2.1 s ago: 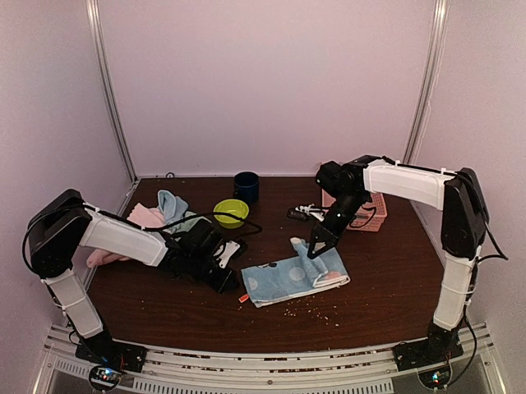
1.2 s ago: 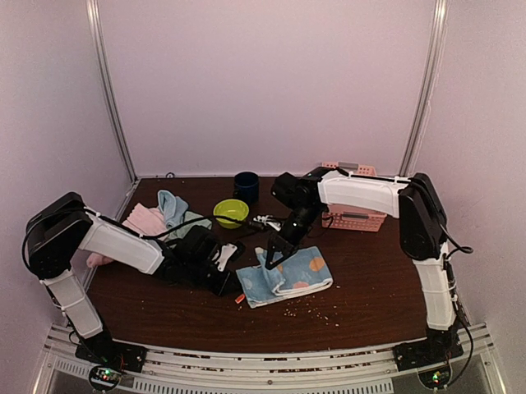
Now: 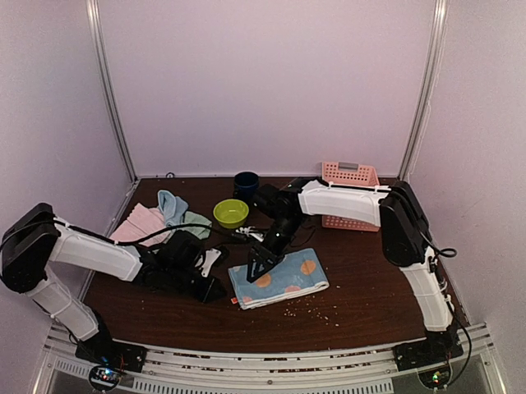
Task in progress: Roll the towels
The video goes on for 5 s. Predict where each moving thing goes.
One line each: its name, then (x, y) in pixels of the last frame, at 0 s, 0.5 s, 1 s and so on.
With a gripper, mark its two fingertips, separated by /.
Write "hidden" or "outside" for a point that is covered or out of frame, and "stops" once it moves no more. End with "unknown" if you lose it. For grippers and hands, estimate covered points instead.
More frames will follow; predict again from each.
blue polka-dot towel: (279, 279) (279, 279) (280, 279) (281, 279) (281, 279) (283, 281) (293, 288) (293, 288) (293, 288) (295, 284) (297, 281)
robot's left gripper: (225, 294)/(226, 294) (239, 272)/(240, 273) (249, 290)/(250, 291) (245, 262)/(246, 262) (272, 259)/(273, 260) (310, 304)/(310, 305) (313, 313)/(313, 314) (266, 296)/(267, 298) (248, 298)/(248, 298) (262, 266)/(262, 266) (245, 251)/(251, 256)
robot's right gripper: (251, 279)/(258, 274) (296, 255)/(300, 250) (310, 263)/(312, 260) (320, 287)/(323, 283) (322, 243)/(325, 239) (344, 216)/(349, 212) (346, 224)/(351, 220) (324, 255)/(327, 248) (330, 288)/(332, 280) (327, 303)/(329, 294) (330, 306)/(331, 296)

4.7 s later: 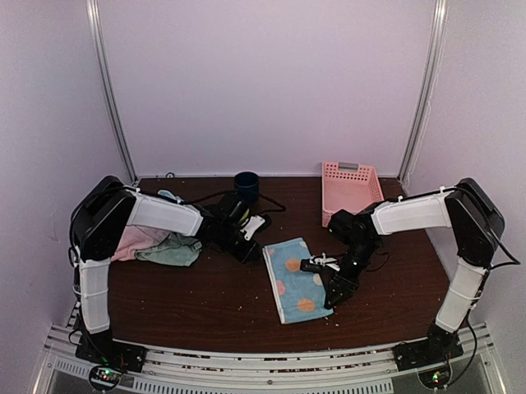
robot's left gripper: (259, 257)/(260, 258) (265, 255)/(274, 274) (301, 311)/(303, 329) (290, 318)/(291, 333) (285, 316)/(287, 331) (289, 306)/(289, 325) (287, 313)/(286, 329) (293, 318)/(293, 320) (297, 318)/(297, 318) stops
robot's right gripper: (326, 307)/(327, 298) (335, 280)/(338, 271) (343, 254)/(348, 244) (342, 257)/(347, 249) (316, 241)/(319, 235) (305, 253)/(308, 247) (307, 256)/(309, 250) (332, 212)/(337, 203) (365, 246)/(367, 233) (353, 297)/(350, 285) (316, 319)/(311, 306)

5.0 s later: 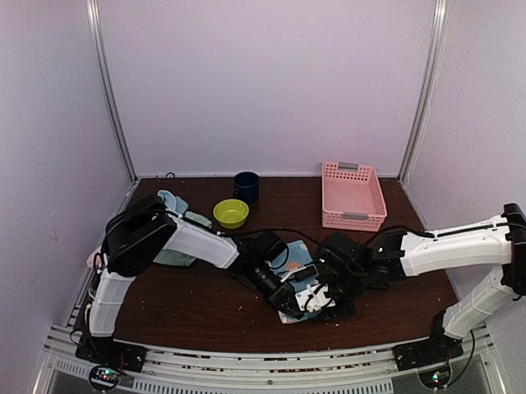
blue polka-dot towel: (298, 282) (298, 282) (296, 281) (295, 276) (295, 275) (295, 275) (295, 277) (288, 283) (279, 285) (280, 284) (283, 289)
robot's left gripper: (301, 317)/(301, 317) (301, 317)/(301, 317) (289, 302)/(292, 306) (257, 278)/(262, 291) (290, 303)/(289, 318) (295, 301)/(293, 313) (296, 309)/(295, 312) (289, 321)/(289, 323) (283, 320)/(283, 322) (282, 312)/(282, 313) (288, 320)/(288, 320)
robot's right gripper: (315, 320)/(310, 307) (314, 319)/(311, 310) (310, 313)/(310, 313) (305, 303)/(305, 303) (305, 304)/(305, 304) (304, 305)/(304, 305) (305, 297)/(305, 294) (301, 277)/(303, 274) (287, 266)/(289, 263) (321, 196)/(321, 187) (321, 319)/(316, 308)

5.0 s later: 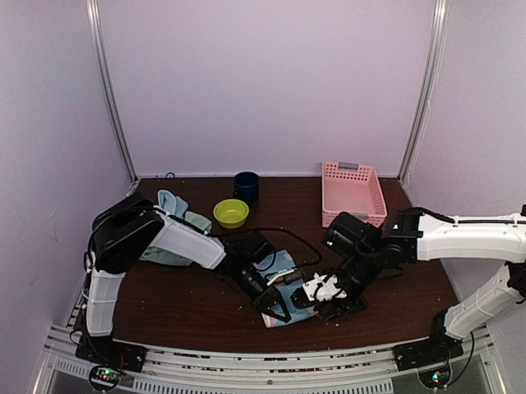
blue polka-dot towel: (284, 289) (284, 289) (283, 291) (279, 300) stops
robot's left gripper: (288, 320)/(288, 320) (288, 319)/(288, 319) (288, 319)/(288, 320) (257, 274)/(261, 282) (255, 273)/(261, 295) (275, 310)/(275, 330) (278, 320)/(278, 326) (273, 311)/(274, 315) (281, 320)/(282, 321) stops
robot's right gripper: (322, 321)/(316, 310) (304, 323)/(300, 307) (298, 318)/(297, 316) (295, 329)/(295, 328) (293, 319)/(293, 319) (294, 318)/(294, 318) (294, 319)/(294, 317) (315, 229)/(314, 223) (336, 247)/(328, 236) (314, 322)/(307, 309) (297, 324)/(291, 310)

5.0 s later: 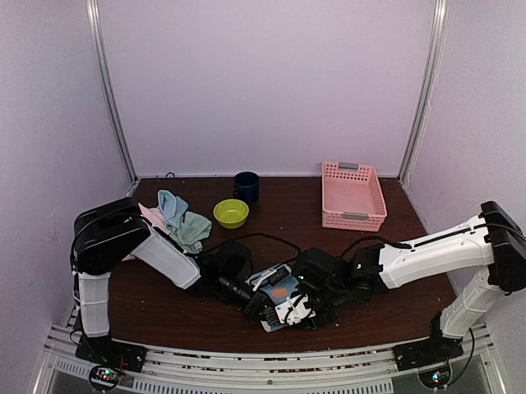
blue polka-dot towel: (279, 297) (276, 298) (269, 308) (268, 305) (268, 305) (268, 305) (271, 300) (276, 295) (282, 295) stops
robot's left gripper: (282, 320)/(283, 321) (263, 311)/(267, 316) (210, 242)/(221, 259) (258, 312)/(260, 337) (255, 314)/(257, 336) (263, 313)/(265, 333) (267, 316)/(268, 322) (271, 309)/(273, 312) (279, 311)/(280, 312) stops
robot's right gripper: (297, 324)/(291, 310) (289, 320)/(287, 317) (276, 319)/(275, 317) (274, 315)/(274, 314) (274, 315)/(274, 314) (274, 316)/(274, 315) (274, 307)/(274, 303) (307, 193)/(306, 181) (309, 320)/(300, 304) (293, 317)/(288, 298) (290, 311)/(289, 308)

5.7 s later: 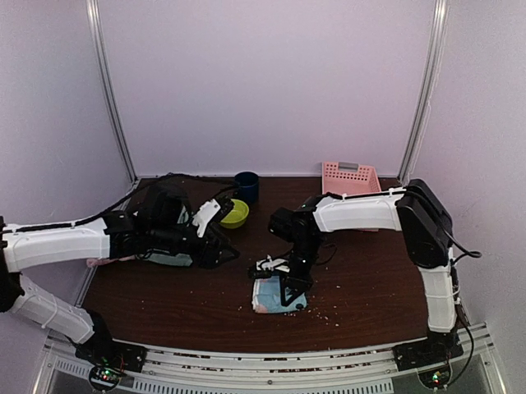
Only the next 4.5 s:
blue polka-dot towel: (279, 294) (279, 293) (279, 293) (284, 297) (288, 313) (290, 321) stops
robot's left gripper: (229, 243)/(239, 256) (265, 284)/(268, 311) (274, 296)/(273, 317) (280, 303)/(279, 312) (280, 315)/(280, 322) (284, 325)/(285, 332) (286, 324)/(287, 329) (287, 322)/(288, 323) stops
robot's right gripper: (285, 304)/(285, 302) (285, 303)/(285, 302) (285, 305)/(285, 304) (288, 293)/(288, 290) (314, 291)/(315, 289) (304, 307)/(305, 306) (296, 241)/(298, 237) (321, 209)/(320, 195) (309, 316)/(304, 297) (302, 329)/(296, 306)

